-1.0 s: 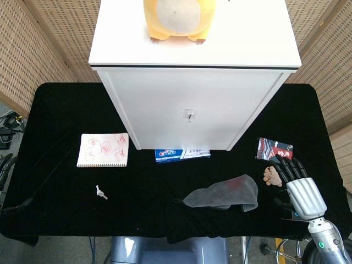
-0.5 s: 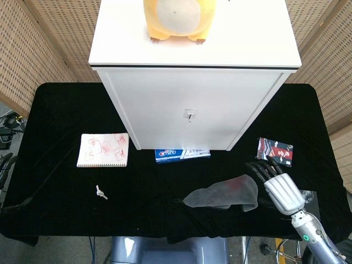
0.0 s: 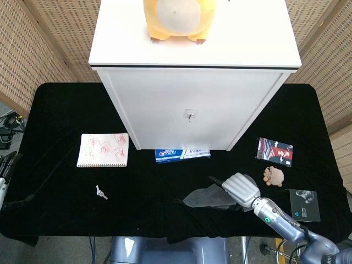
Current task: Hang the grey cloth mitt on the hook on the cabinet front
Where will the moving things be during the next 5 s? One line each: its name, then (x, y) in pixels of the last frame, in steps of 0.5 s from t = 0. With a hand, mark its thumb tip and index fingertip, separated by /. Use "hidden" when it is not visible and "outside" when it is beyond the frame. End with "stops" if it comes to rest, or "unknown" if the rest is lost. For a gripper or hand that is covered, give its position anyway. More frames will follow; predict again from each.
grey cloth mitt: (226, 194) (226, 194) (226, 194) (228, 194) (225, 190) (215, 164) (220, 156) (221, 151) (220, 150) (217, 151) (216, 151)
right robot hand: (227, 209)/(209, 178) (211, 208)/(195, 184) (208, 207)/(196, 190) (210, 203)/(203, 194) (208, 199)/(205, 184) (221, 170)/(219, 153) (222, 161)/(222, 145) (219, 156)/(219, 140) (216, 155)/(216, 138) (212, 157)/(213, 140) (211, 157)/(212, 140)

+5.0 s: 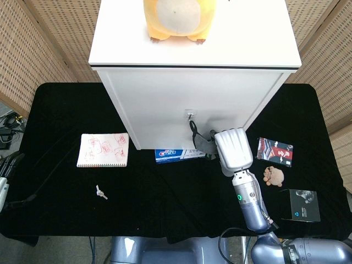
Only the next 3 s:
grey cloth mitt: (216, 151) (215, 151) (213, 148) (213, 149) (206, 154) stops
right robot hand: (211, 157)/(212, 140) (210, 157)/(211, 139) (210, 154)/(210, 136) (210, 154)/(210, 133) (216, 157)/(209, 128) (235, 165)/(226, 139) (273, 169)/(263, 147)

